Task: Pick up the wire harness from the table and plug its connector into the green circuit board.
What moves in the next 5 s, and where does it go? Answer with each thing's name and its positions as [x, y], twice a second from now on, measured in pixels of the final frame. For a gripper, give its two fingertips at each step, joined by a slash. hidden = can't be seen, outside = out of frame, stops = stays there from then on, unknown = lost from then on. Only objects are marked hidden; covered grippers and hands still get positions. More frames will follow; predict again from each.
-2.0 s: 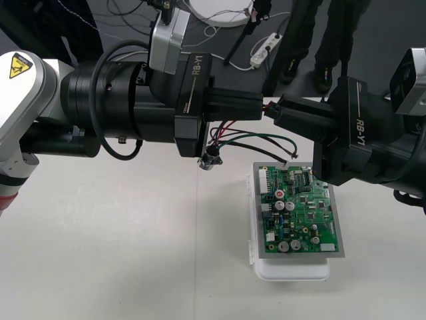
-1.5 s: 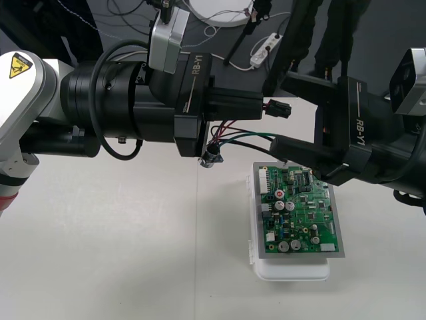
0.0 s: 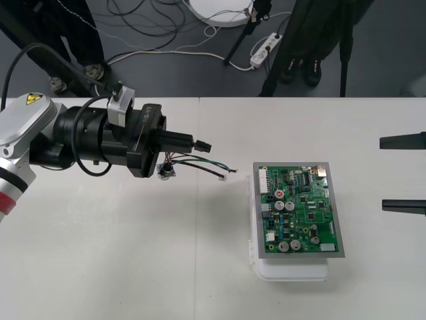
wire harness with black connector: [193, 162] [197, 181] [200, 200] [210, 210] [219, 216] [228, 221] stops
left gripper: [192, 140]/[191, 148] [196, 162]/[195, 170] [200, 184]/[200, 191] [213, 197]/[212, 204] [227, 205]/[226, 212] [241, 213]/[241, 219] stops
right gripper: [380, 143]/[383, 205] [383, 162]/[387, 220] [387, 181]/[391, 235] [378, 186]/[383, 237] [368, 190]/[373, 239] [357, 193]/[364, 241] [346, 193]/[352, 241] [336, 194]/[342, 241] [332, 195]/[338, 241] stops

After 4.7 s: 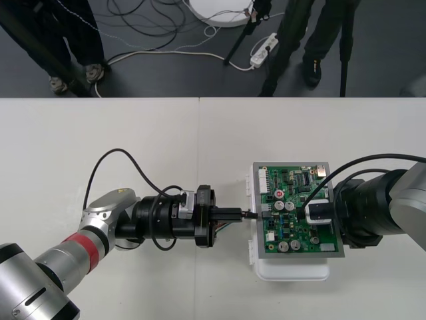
left gripper: [242, 211]/[242, 218] [242, 212]/[242, 219] [242, 212]/[242, 219] [242, 211]/[242, 217] [243, 210]/[243, 217] [244, 212]/[244, 218] [245, 212]/[245, 219] [246, 211]/[246, 218] [246, 211]/[246, 218] [249, 211]/[249, 217] [251, 211]/[251, 218]

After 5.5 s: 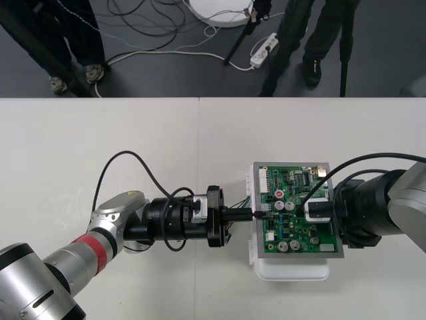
left gripper: [252, 211]/[252, 218] [248, 203]/[248, 225] [216, 185]/[218, 234] [179, 183]/[177, 231] [140, 175]/[134, 223] [109, 172]/[101, 222] [85, 161]/[76, 213] [71, 146]/[60, 204] [66, 140]/[52, 206] [72, 155]/[58, 224] [74, 162]/[65, 229]
right gripper: [329, 195]/[335, 242] [329, 195]/[335, 242] [331, 193]/[337, 240] [356, 186]/[365, 238] [381, 177]/[393, 235] [405, 170]/[416, 232] outside [419, 151]/[425, 223] [408, 149]/[421, 224] [392, 156]/[409, 232] [389, 169]/[414, 246]

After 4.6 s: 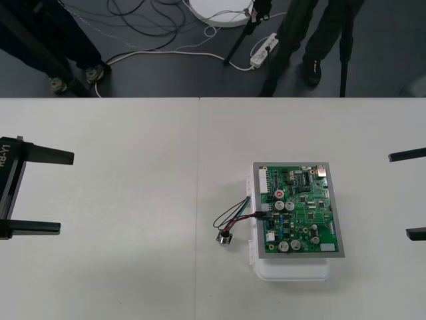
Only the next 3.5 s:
left gripper: [73, 159]/[60, 229] [74, 163]/[66, 229] [72, 163]/[65, 227] [72, 162]/[65, 228] [68, 162]/[62, 225] [65, 162]/[60, 224] stops
right gripper: [389, 157]/[407, 234] [389, 171]/[415, 249] [389, 175]/[418, 253] [388, 155]/[403, 229] stops

